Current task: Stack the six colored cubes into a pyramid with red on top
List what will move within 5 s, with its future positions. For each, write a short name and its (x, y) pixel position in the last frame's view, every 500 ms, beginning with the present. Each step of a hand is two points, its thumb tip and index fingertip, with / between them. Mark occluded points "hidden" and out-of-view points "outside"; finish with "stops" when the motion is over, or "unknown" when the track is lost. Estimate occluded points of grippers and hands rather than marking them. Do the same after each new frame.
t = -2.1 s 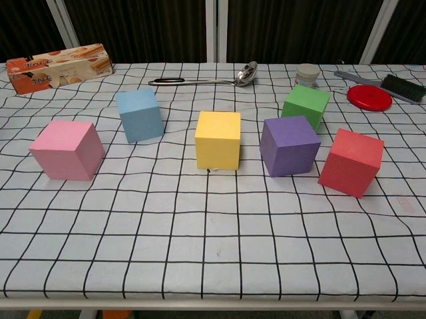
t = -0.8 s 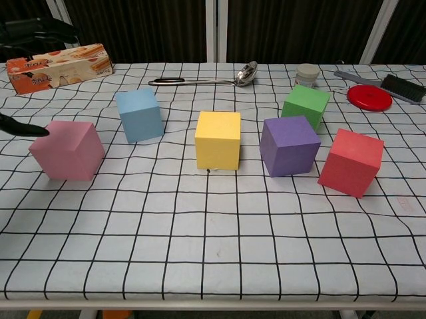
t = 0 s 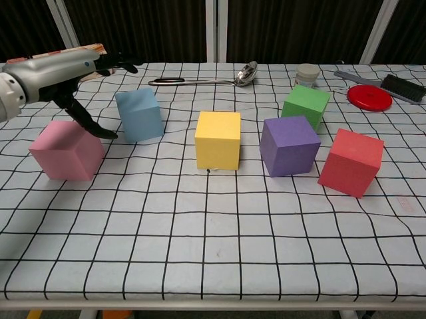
light blue cube: (140, 116) (140, 116) (141, 114) (157, 121) (163, 132) (167, 136) (171, 136) (174, 140) (177, 141) (179, 140) (181, 141)
left robot hand: (117, 137)/(142, 63) (136, 131)/(151, 70) (138, 122)/(144, 60) (152, 133)/(167, 61) (156, 146)/(179, 73) (160, 148)/(184, 78) (164, 149)/(188, 78) (168, 153)/(192, 83) (171, 154)/(194, 85) (174, 152)/(197, 83) (176, 154)/(198, 85)

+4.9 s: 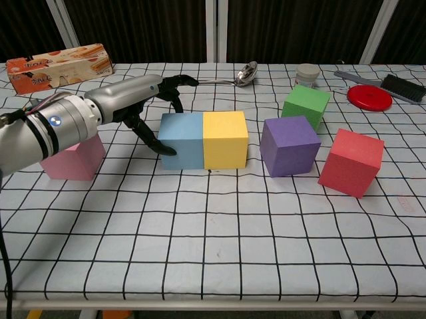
purple cube: (290, 146) (290, 146) (290, 146) (290, 146) (290, 146) (290, 146) (284, 134) (273, 132) (268, 137) (264, 138) (264, 138)
left robot hand: (176, 154)/(198, 84) (176, 156)/(198, 88) (175, 161)/(202, 92) (52, 122)/(80, 43) outside outside outside outside outside outside outside
right robot hand: outside outside outside outside (343, 120)/(288, 52) (308, 162)/(258, 107) (294, 147)/(252, 95) (280, 144)/(242, 92) (274, 148)/(236, 99) (270, 150)/(232, 101) (272, 153)/(231, 102)

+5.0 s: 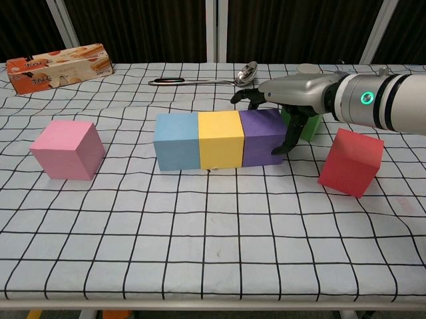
green cube: (305, 112) (305, 112) (305, 112) (305, 112) (305, 112) (305, 112) (306, 112) (304, 88) (282, 64) (251, 91) (247, 94)
right robot hand: (272, 153)/(231, 102) (272, 147)/(230, 92) (322, 95)/(282, 33) (339, 108)/(304, 53) (317, 100)/(302, 43) (305, 114)/(299, 57) (308, 122)/(304, 66) (309, 97)/(306, 38) (295, 71)/(278, 9) (269, 99)/(217, 34) (263, 103)/(215, 37)

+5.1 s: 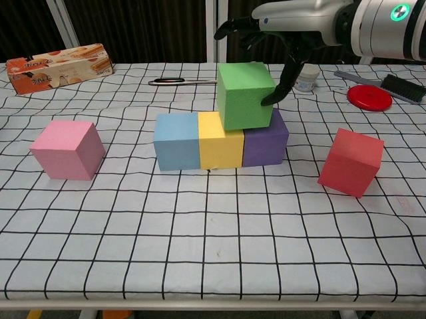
green cube: (246, 95) (246, 102) (243, 102) (245, 101) (245, 102) stops
right robot hand: (262, 104)/(215, 38) (260, 111)/(216, 47) (256, 110)/(214, 46) (258, 109)/(216, 45) (257, 111)/(216, 46) (256, 111)/(214, 46) (256, 112)/(215, 47) (256, 112)/(216, 48) (255, 110)/(217, 49) (254, 111)/(215, 51) (254, 113)/(215, 54)

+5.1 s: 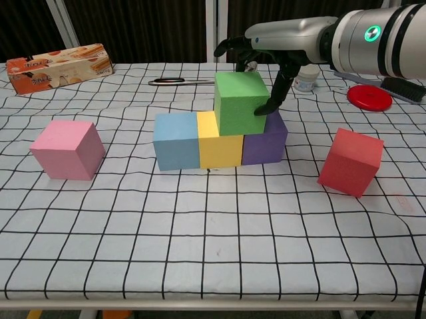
pink cube: (69, 150) (69, 150) (69, 150) (69, 150) (68, 149) (69, 133) (78, 104) (114, 95) (139, 100) (152, 99) (169, 98)
left robot hand: outside outside outside (18, 182)/(48, 103) (43, 168)/(66, 96) (51, 142)/(66, 73) (61, 111)/(72, 41) (99, 98)/(112, 28) (125, 102)/(135, 35) (143, 101)/(144, 38) (160, 101)/(158, 38)
right robot hand: (254, 114)/(215, 55) (263, 115)/(219, 52) (285, 82)/(245, 3) (340, 41)/(316, 0) (372, 31)/(351, 0) (379, 29)/(359, 0) outside outside outside outside outside

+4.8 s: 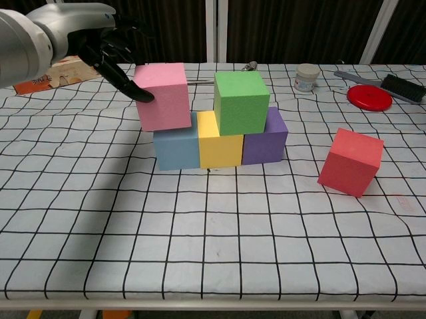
pink cube: (162, 96) (177, 101) (181, 105) (185, 105) (192, 106) stops
left robot hand: (154, 98)/(152, 35) (169, 104)/(166, 42) (174, 108)/(170, 46) (178, 108)/(174, 46) (185, 108)/(180, 45) (186, 110)/(182, 48) (188, 112)/(182, 49) (190, 114)/(185, 50) (186, 108)/(185, 50) (188, 110)/(186, 52) (188, 110)/(189, 50)

